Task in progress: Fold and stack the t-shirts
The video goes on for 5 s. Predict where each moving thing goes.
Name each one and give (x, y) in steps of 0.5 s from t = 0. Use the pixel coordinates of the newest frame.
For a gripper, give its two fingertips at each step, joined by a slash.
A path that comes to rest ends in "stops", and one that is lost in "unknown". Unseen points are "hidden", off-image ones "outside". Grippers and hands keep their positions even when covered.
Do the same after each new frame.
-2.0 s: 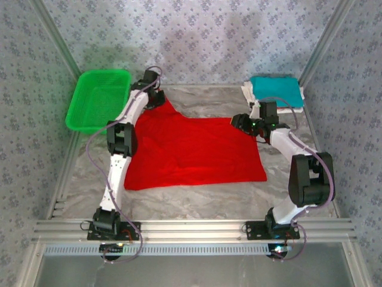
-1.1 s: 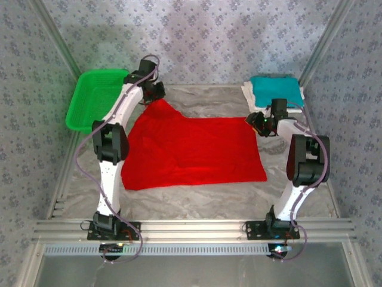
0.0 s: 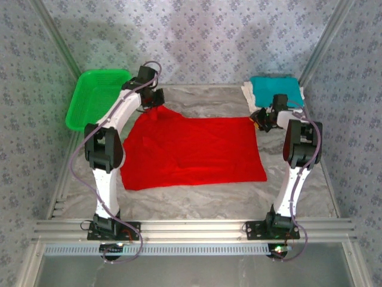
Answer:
red t-shirt: (189, 149) (189, 149) (189, 149) (190, 151) (190, 154) (190, 156) stops
robot's left gripper: (153, 100)/(153, 100) (153, 104)/(153, 104) (147, 101)/(148, 101) (140, 106)/(140, 106) (138, 124)/(138, 124) (135, 119)/(136, 119) (133, 133)/(133, 133) (134, 137)/(134, 137) (134, 140)/(134, 140) (132, 145)/(132, 145) (132, 146)/(132, 146)
robot's right gripper: (251, 119)/(254, 124) (252, 118)/(253, 120) (253, 118)/(254, 118) (256, 115)/(256, 115) (256, 123)/(256, 123) (257, 119)/(257, 119) (256, 128)/(257, 128) (254, 133)/(254, 133) (254, 138)/(254, 138) (254, 146)/(255, 146) (255, 146)/(255, 147)

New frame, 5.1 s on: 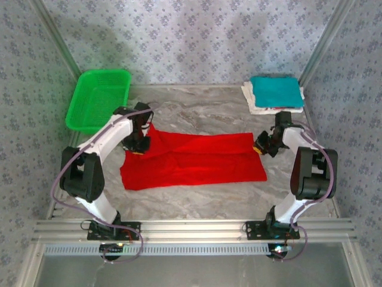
robot's left gripper: (132, 149)/(134, 150) (126, 148)/(134, 150) (121, 151)/(133, 149) (129, 151)/(129, 151) (128, 152)/(128, 152) (123, 157)/(128, 156) (129, 130)/(137, 129) (134, 130)/(136, 130) (128, 127)/(129, 127) (117, 135)/(126, 135) (128, 127)/(136, 126)
robot's right gripper: (254, 149)/(256, 151) (253, 143)/(255, 144) (239, 141)/(240, 142) (241, 144)/(241, 144) (243, 147)/(243, 148) (243, 147)/(243, 147) (243, 145)/(243, 146) (242, 139)/(242, 139) (246, 139)/(246, 140) (251, 141)/(252, 142) (238, 134)/(238, 135)

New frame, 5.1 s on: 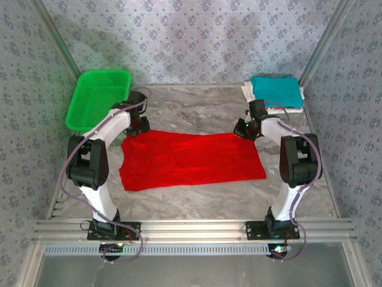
red t-shirt: (189, 158) (192, 157) (193, 151) stops
robot's left gripper: (130, 129)/(138, 128) (135, 142)/(142, 141) (142, 124)/(150, 123) (146, 147)/(156, 146) (139, 148)/(148, 149) (143, 144)/(143, 144) (143, 140)/(143, 140) (139, 142)/(146, 142) (128, 153)/(136, 153) (143, 147)/(151, 148) (139, 146)/(140, 146)
robot's right gripper: (235, 134)/(236, 134) (241, 137)/(242, 137) (245, 134)/(245, 135) (241, 130)/(242, 131) (241, 132)/(241, 132) (243, 133)/(243, 133) (244, 133)/(244, 134) (244, 135)/(245, 135) (244, 135)/(245, 136) (240, 138)/(241, 139) (240, 138)/(241, 139)

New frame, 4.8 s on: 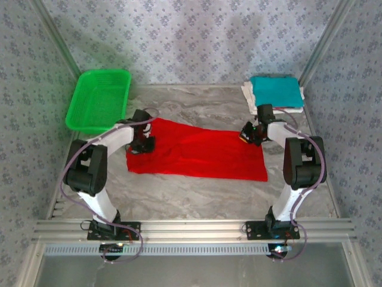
robot's left gripper: (143, 149)/(143, 149) (137, 140)/(144, 141) (141, 127)/(149, 129) (146, 143)/(154, 147) (150, 145)/(156, 149) (151, 147)/(151, 147) (160, 145)/(160, 145) (159, 141)/(169, 144) (130, 156)/(139, 156) (135, 156)/(141, 156) (134, 154)/(134, 154)
robot's right gripper: (240, 138)/(241, 139) (240, 138)/(241, 139) (240, 138)/(241, 139) (233, 134)/(239, 138) (231, 130)/(237, 134) (232, 129)/(238, 134) (232, 129)/(238, 134) (234, 129)/(240, 135) (250, 136)/(256, 141) stops

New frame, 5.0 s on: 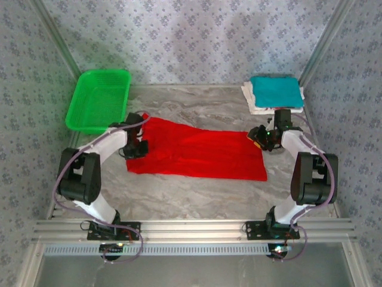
red t-shirt: (192, 151) (192, 151) (192, 151) (192, 151) (192, 151) (192, 151) (192, 151) (192, 151) (198, 155) (204, 152) (204, 152)
robot's left gripper: (135, 154)/(135, 154) (129, 155)/(134, 155) (132, 156)/(139, 156) (137, 157)/(138, 157) (133, 153)/(134, 153) (129, 153)/(129, 153) (133, 153)/(133, 153) (146, 143)/(146, 143) (147, 144)/(148, 144) (169, 108)/(169, 108) (157, 114)/(162, 114)
robot's right gripper: (248, 138)/(254, 143) (248, 139)/(254, 144) (248, 139)/(253, 144) (247, 138)/(253, 144) (247, 138)/(253, 144) (247, 138)/(253, 144) (242, 138)/(248, 142) (238, 139)/(239, 139) (246, 151)/(246, 152) (237, 173)/(237, 173) (215, 123)/(216, 123)

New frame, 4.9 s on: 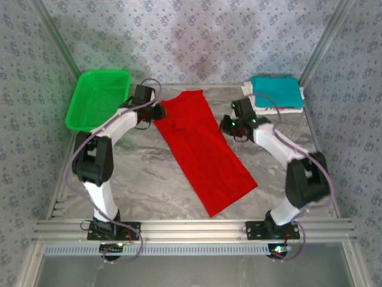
red t-shirt: (204, 152) (204, 152) (204, 152) (204, 152) (204, 152) (203, 151) (198, 151) (196, 151) (198, 150) (201, 139) (201, 139)
robot's left gripper: (153, 112)/(158, 112) (165, 124)/(176, 121) (171, 116)/(171, 116) (163, 108)/(172, 110) (158, 119)/(163, 119) (164, 120)/(167, 120) (168, 98)/(171, 98) (167, 111)/(172, 110) (170, 132)/(175, 131) (178, 116)/(183, 115) (169, 127)/(176, 126)
robot's right gripper: (221, 128)/(221, 128) (212, 129)/(212, 130) (217, 132)/(217, 133) (218, 131)/(219, 131) (213, 132)/(213, 132) (213, 142)/(213, 142) (200, 148)/(201, 148) (207, 119)/(208, 119) (212, 123)/(212, 123) (218, 108)/(218, 108) (225, 105)/(228, 108)

